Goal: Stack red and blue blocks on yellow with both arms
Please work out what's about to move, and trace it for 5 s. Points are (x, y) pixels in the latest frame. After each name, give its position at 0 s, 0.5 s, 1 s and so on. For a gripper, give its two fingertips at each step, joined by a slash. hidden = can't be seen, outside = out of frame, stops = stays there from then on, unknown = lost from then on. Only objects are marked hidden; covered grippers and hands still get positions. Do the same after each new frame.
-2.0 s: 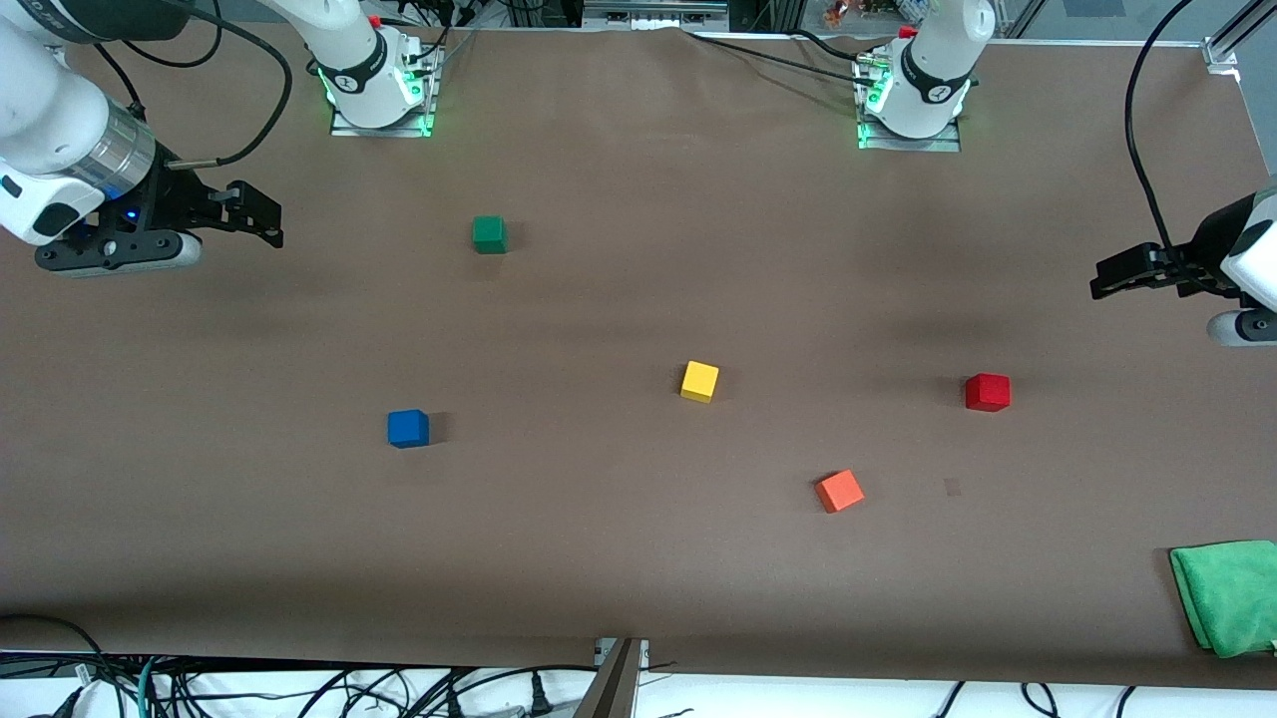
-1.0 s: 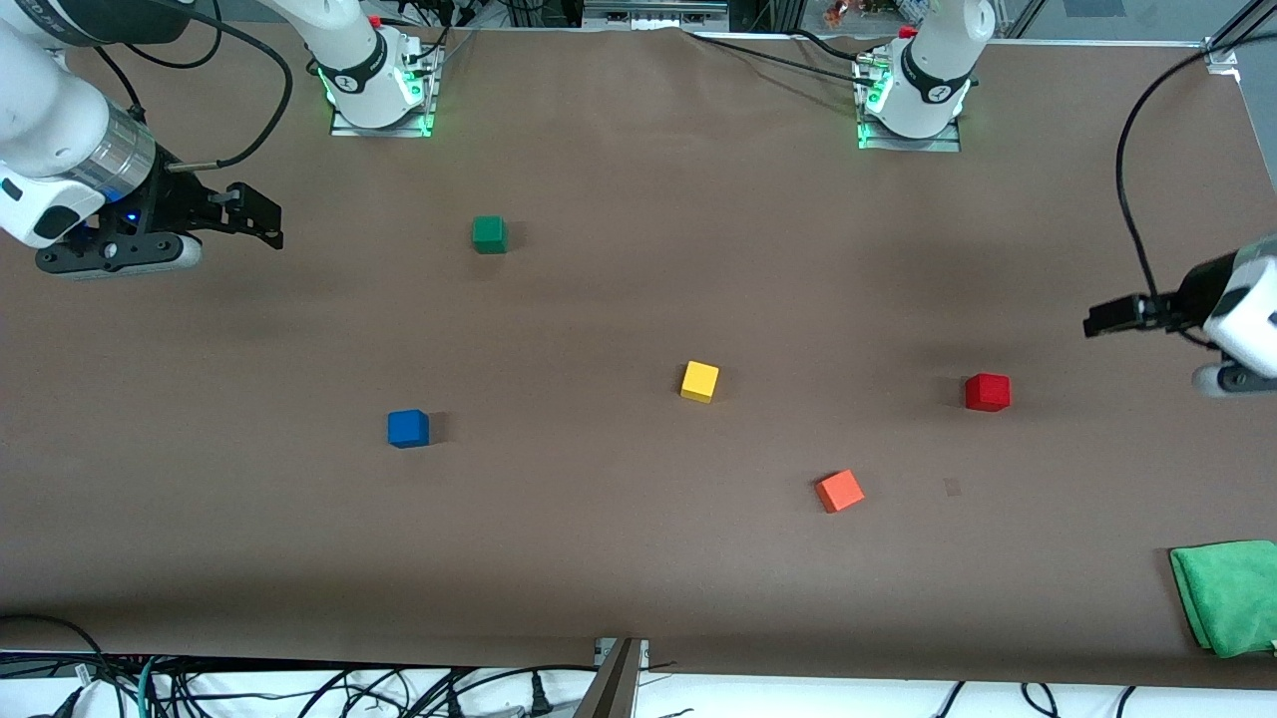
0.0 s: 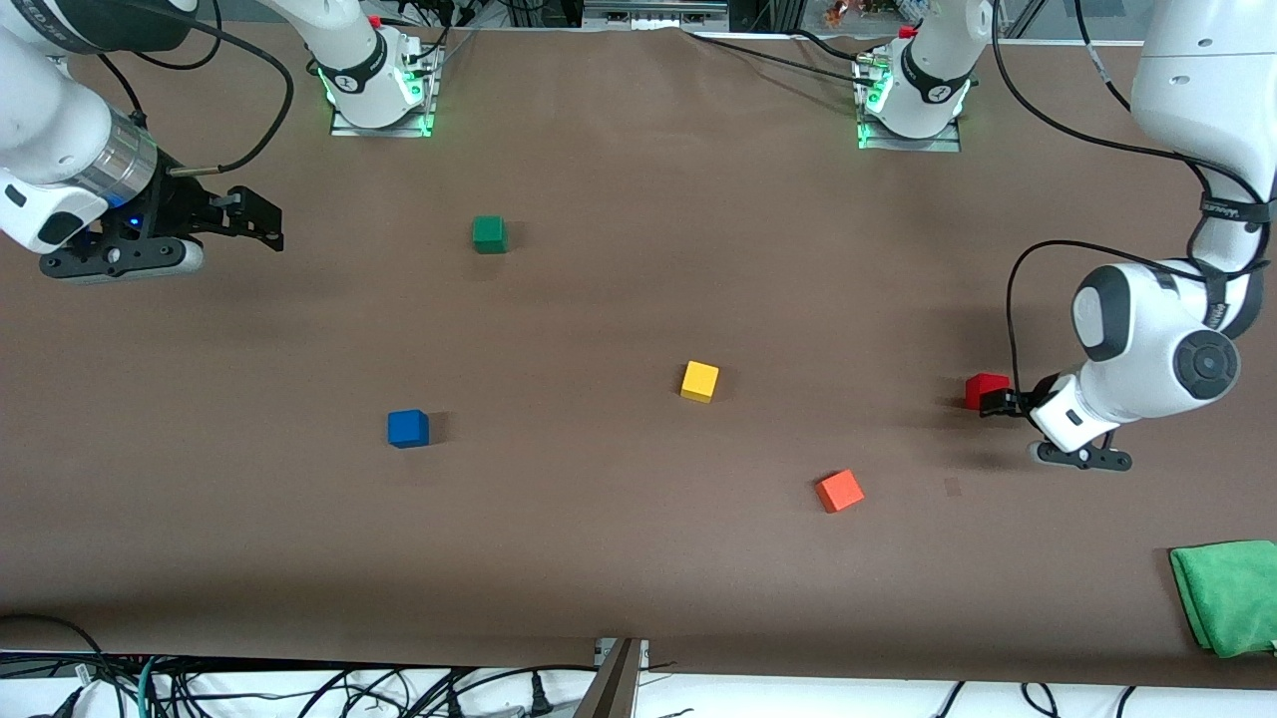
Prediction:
red block: (988, 393) (988, 393) (959, 397) (915, 404) hidden hidden (702, 373) stops
blue block: (407, 429) (407, 429) (407, 429) (407, 429) (407, 429) (407, 429) (405, 430) (404, 429) (428, 420) (502, 393) (621, 351)
robot's left gripper: (984, 412)/(1038, 419) (967, 397)/(1019, 404) (970, 384)/(1008, 389) (947, 397)/(978, 404) (769, 368)/(803, 377) (698, 364)/(729, 374) (686, 358)/(716, 369) (687, 360)/(718, 370) (685, 360)/(723, 372) (754, 385)/(821, 393) (942, 392)/(1019, 386)
robot's right gripper: (203, 253)/(277, 246) (215, 263)/(287, 256) (241, 294)/(311, 287) (309, 371)/(370, 367) (353, 416)/(408, 414) (367, 429)/(419, 429) (377, 430)/(420, 431) (384, 433)/(415, 433) (404, 424)/(439, 423) (474, 394)/(509, 401) (620, 329)/(650, 343)

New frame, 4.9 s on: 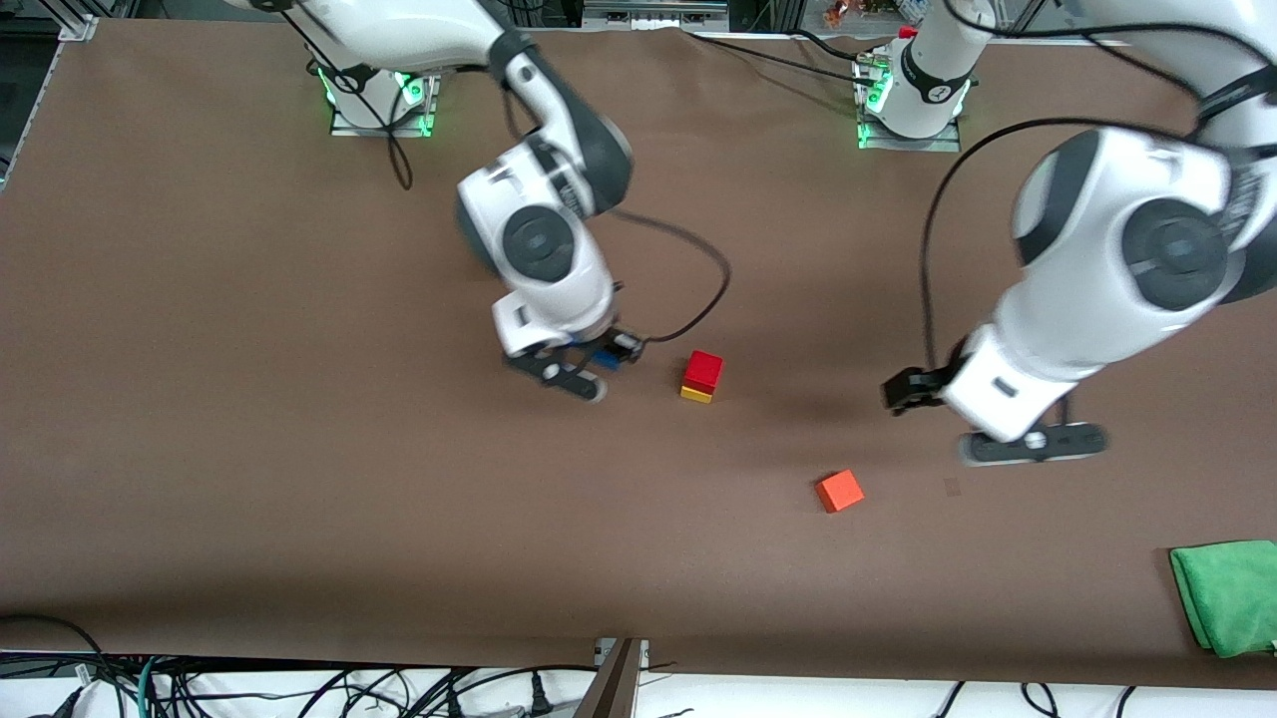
blue block: (607, 353) (663, 345) (706, 344) (706, 361) stops
robot's left gripper: (897, 405)/(971, 400) (1071, 335)/(1155, 330) (1092, 299)/(1171, 290) stops
robot's right gripper: (589, 342)/(621, 355) (670, 327)/(700, 340) (685, 342)/(715, 354) (691, 355)/(721, 366) (691, 355)/(721, 367) (688, 355)/(722, 367) (685, 355)/(723, 369) (642, 352)/(698, 374) (478, 352)/(543, 371) (318, 294)/(385, 302) (236, 245)/(306, 248)

